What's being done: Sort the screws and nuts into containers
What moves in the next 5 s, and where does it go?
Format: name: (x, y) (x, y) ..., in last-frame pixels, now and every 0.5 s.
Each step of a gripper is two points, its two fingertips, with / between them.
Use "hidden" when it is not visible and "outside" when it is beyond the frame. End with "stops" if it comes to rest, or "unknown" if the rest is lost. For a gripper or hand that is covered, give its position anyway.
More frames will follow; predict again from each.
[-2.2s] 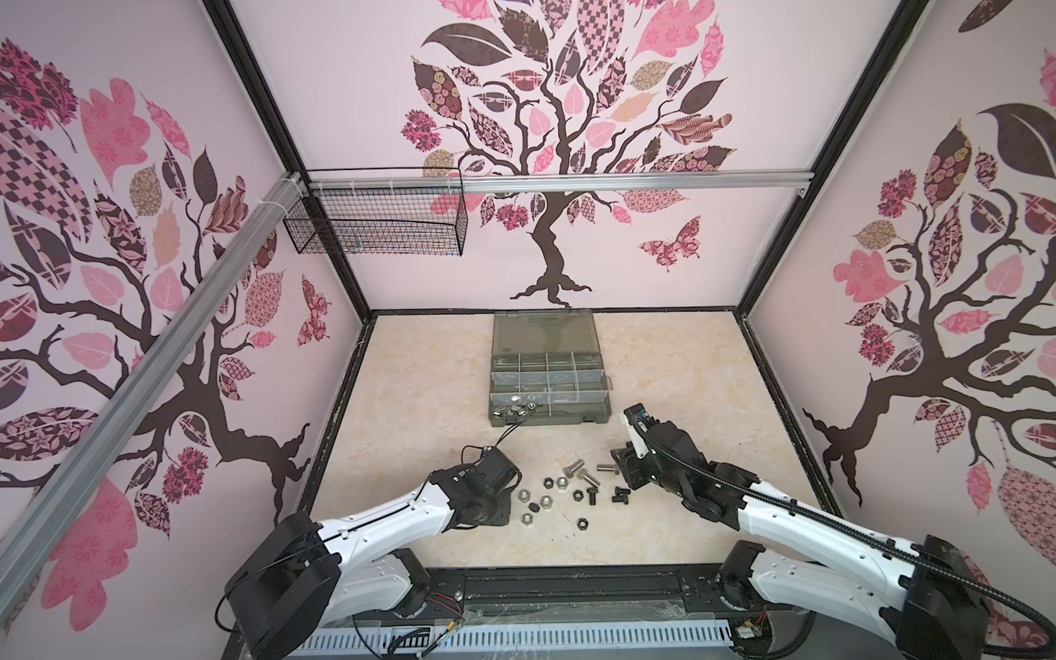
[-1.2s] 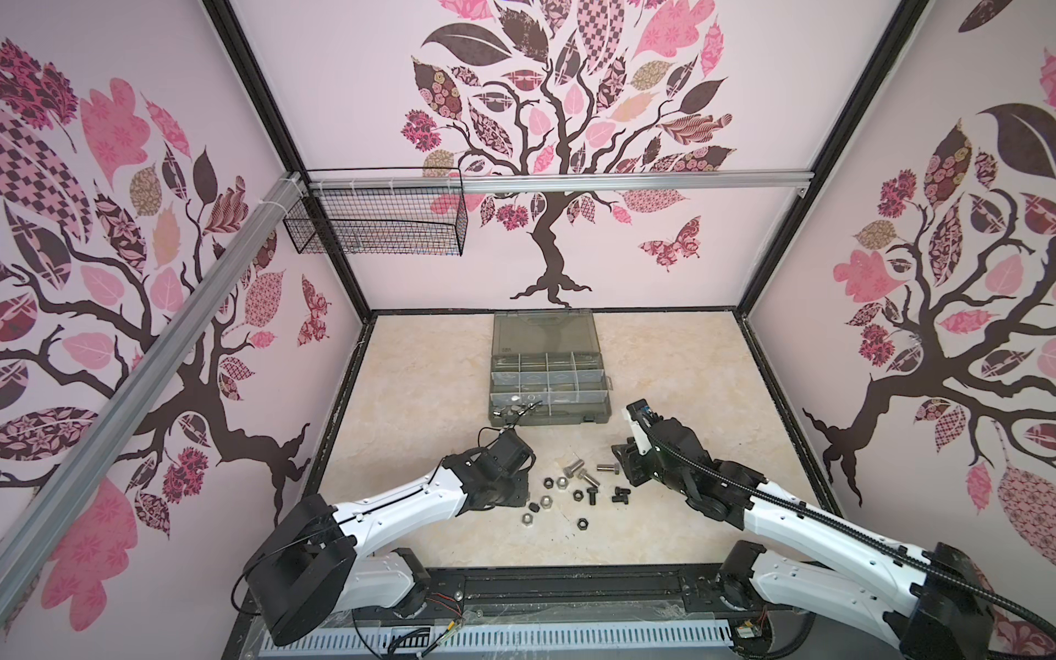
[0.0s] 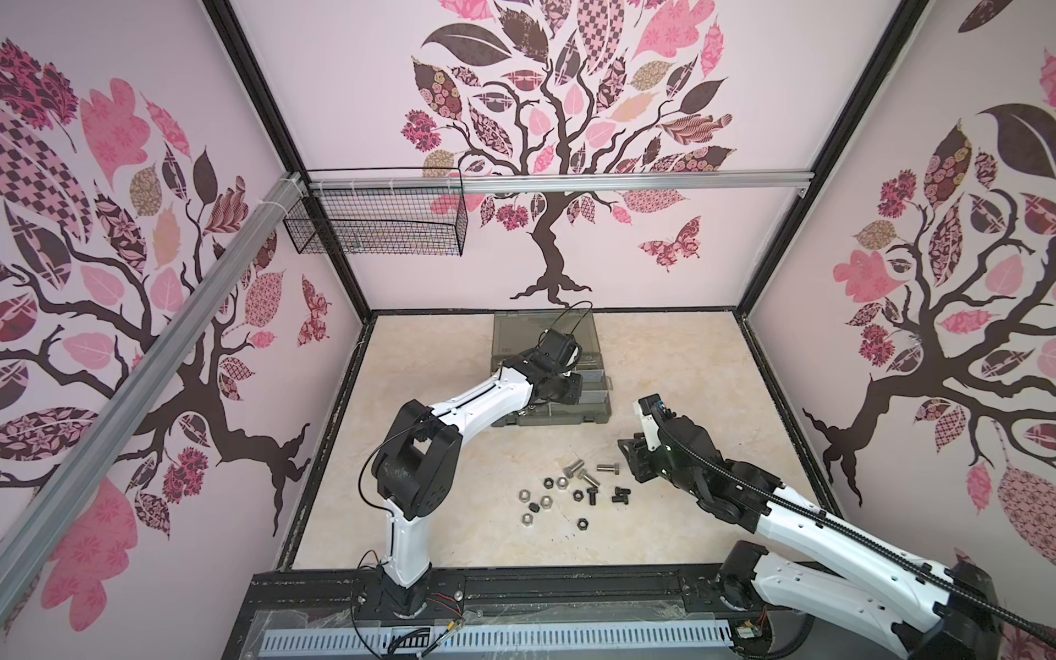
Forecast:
robot's left gripper: (567, 388)/(576, 389) (567, 394)/(581, 397) (557, 384)/(571, 386) (490, 418)/(507, 417) (474, 433)/(492, 431) (470, 438)/(489, 436) stops
robot's right gripper: (619, 443)/(634, 437) (621, 444)/(636, 439) (621, 446)/(636, 441) (593, 444)/(607, 438) (558, 465)/(570, 454) (551, 477)/(562, 465) (550, 478)/(562, 467) (551, 480)/(563, 469) (550, 500)/(561, 486) (546, 507)/(558, 493) (542, 509)/(553, 495)

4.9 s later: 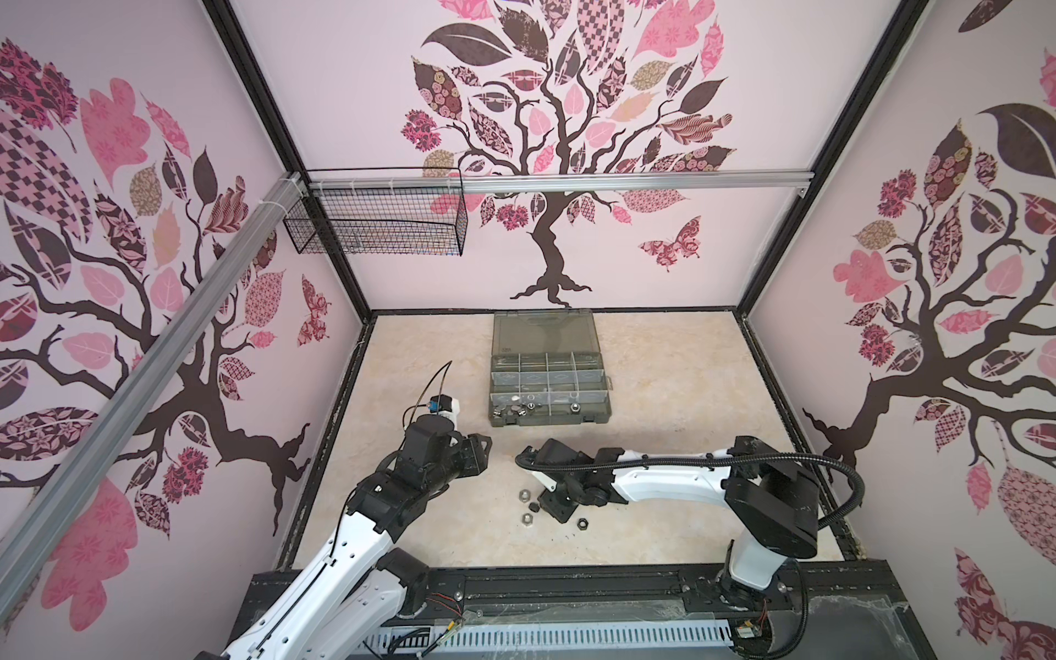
robot's left gripper: (470, 444)/(489, 441) (470, 444)/(489, 441) (469, 445)/(489, 442) (468, 450)/(487, 447) (466, 451)/(486, 448) (466, 453)/(485, 450) (466, 454)/(485, 451) (470, 454)/(489, 451) (476, 453)/(494, 450) (487, 454)/(505, 452) (493, 454)/(511, 453)
robot's right gripper: (543, 508)/(554, 494) (541, 508)/(550, 496) (542, 505)/(548, 497) (546, 505)/(552, 497) (553, 474)/(559, 467) (561, 433)/(568, 427) (576, 415)/(583, 410) stops

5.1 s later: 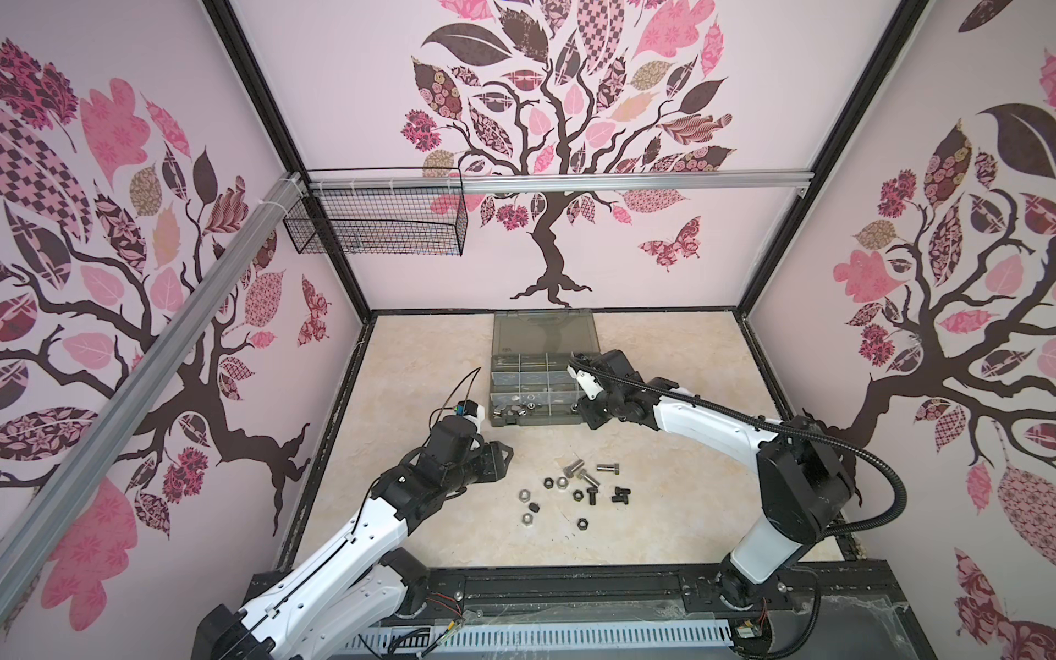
robot's left gripper: (493, 454)/(511, 452) (496, 453)/(513, 452) (496, 451)/(513, 450) (495, 453)/(513, 451) (495, 454)/(512, 453) (494, 463)/(511, 461) (498, 476)/(515, 475) (503, 491)/(521, 492) stops
robot's right gripper: (578, 409)/(586, 404) (578, 409)/(586, 404) (578, 406)/(585, 401) (577, 400)/(584, 396) (578, 401)/(589, 395) (588, 397)/(601, 390) (602, 424)/(616, 418) (606, 433)/(619, 428) stops

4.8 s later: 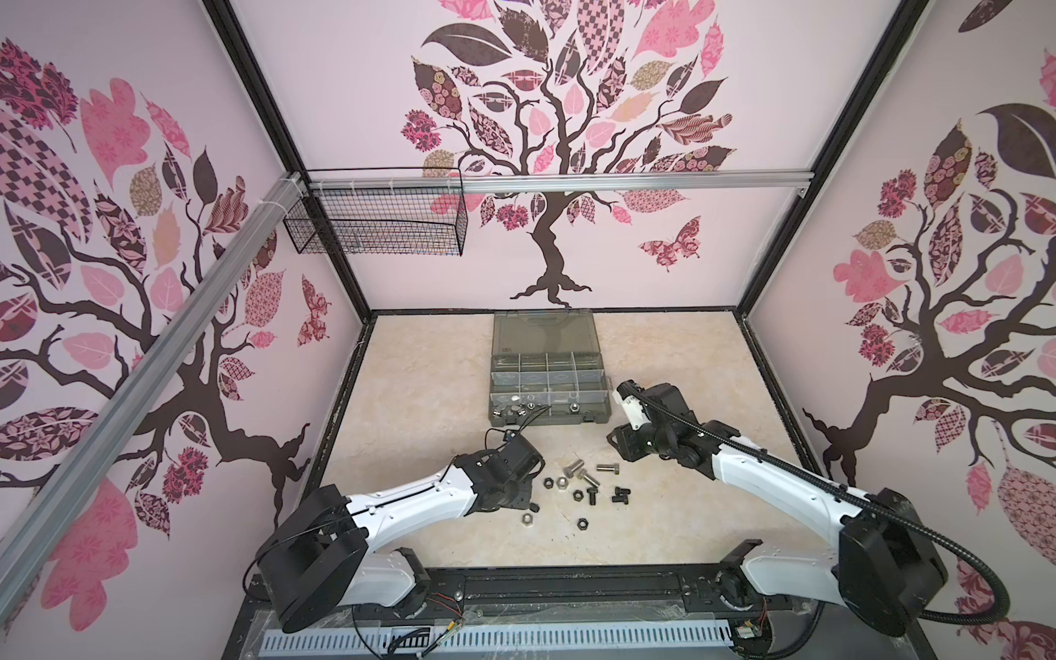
robot's left gripper: (507, 489)/(525, 491) (515, 488)/(532, 491) (517, 493)/(531, 496) (521, 492)/(530, 494) (559, 407)/(567, 408) (571, 398)/(579, 400) (565, 394)/(581, 398) (515, 423)/(532, 425) (478, 451)/(497, 450) (475, 459)/(494, 457) (475, 460)/(494, 458)
robot's right gripper: (608, 439)/(622, 433) (609, 440)/(623, 434) (609, 440)/(623, 434) (610, 440)/(624, 433) (616, 437)/(630, 431) (621, 440)/(636, 434) (622, 441)/(637, 436) (606, 456)/(619, 449) (566, 489)/(577, 477) (556, 489)/(567, 476) (557, 488)/(567, 476)

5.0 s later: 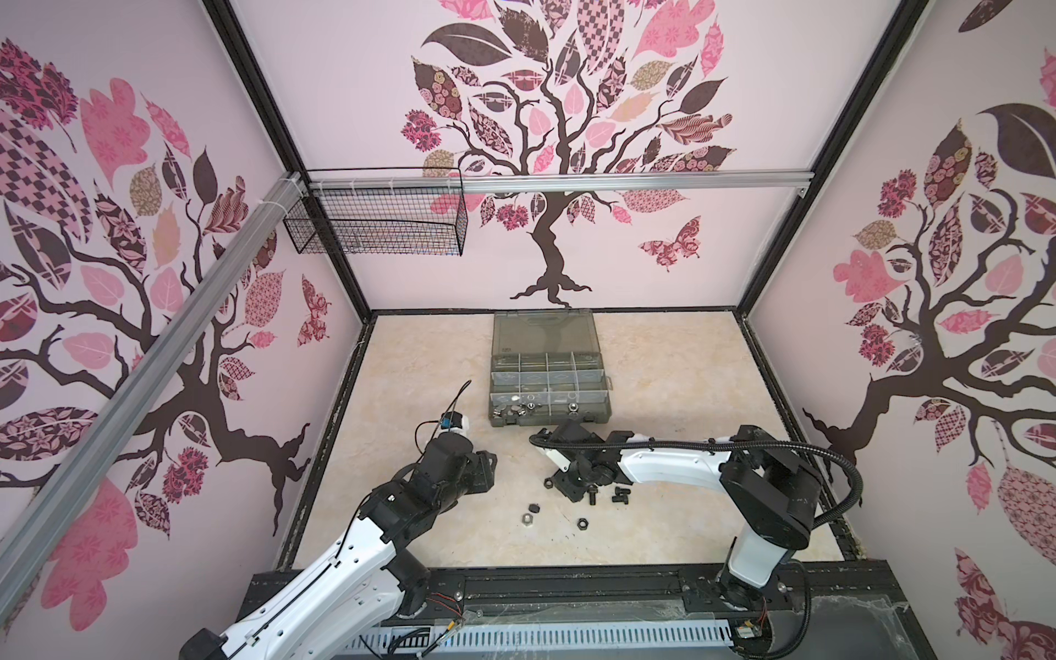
robot's left gripper: (475, 460)/(494, 458) (475, 463)/(494, 461) (476, 464)/(495, 462) (478, 465)/(497, 463) (480, 465)/(498, 463) (482, 471)/(499, 469) (494, 485)/(512, 487) (512, 506)/(530, 513) (517, 512)/(534, 520) (522, 516)/(536, 523) (525, 517)/(533, 521)
robot's right gripper: (557, 488)/(567, 476) (559, 486)/(566, 477) (561, 472)/(567, 465) (586, 391)/(594, 387) (580, 404)/(590, 400) (580, 403)/(594, 397) (603, 423)/(618, 417) (608, 434)/(625, 429) stops

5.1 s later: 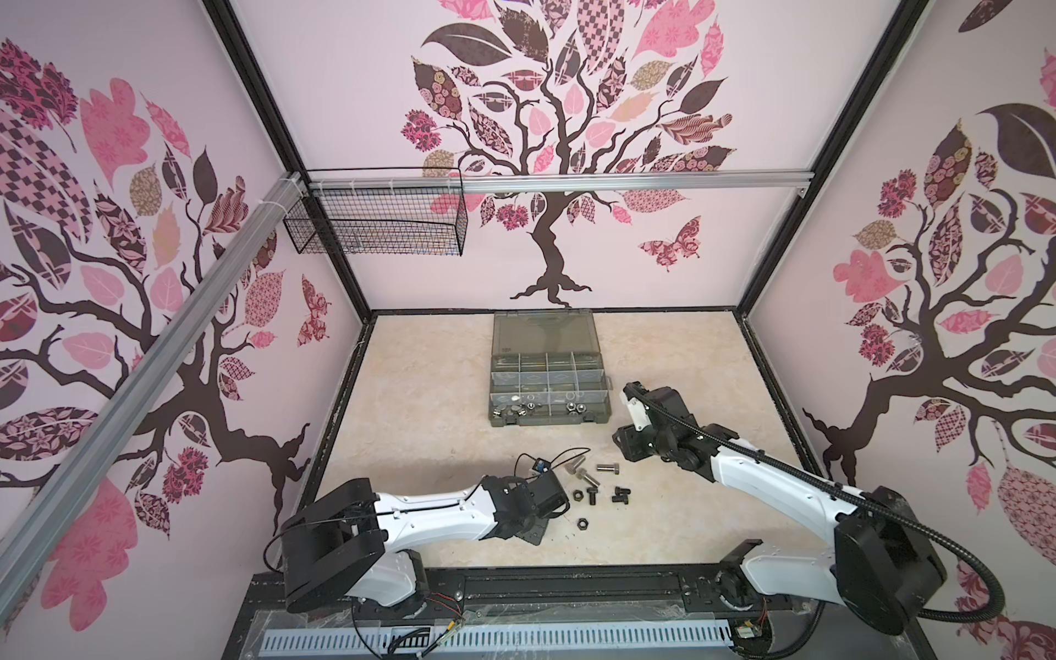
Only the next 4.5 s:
robot's left gripper: (525, 517)/(533, 520) (533, 501)/(540, 504) (554, 447)/(561, 449) (565, 406)/(572, 407) (577, 393)/(584, 395) (578, 392)/(591, 395) (556, 394)/(571, 398) (499, 435)/(518, 436) (487, 443)/(507, 444) (481, 450)/(501, 451)
robot's right gripper: (613, 439)/(629, 433) (614, 437)/(631, 431) (617, 436)/(633, 430) (619, 438)/(635, 433) (621, 439)/(638, 434) (622, 439)/(638, 435) (622, 440)/(638, 435) (613, 441)/(629, 436) (594, 453)/(609, 446) (584, 463)/(599, 455)

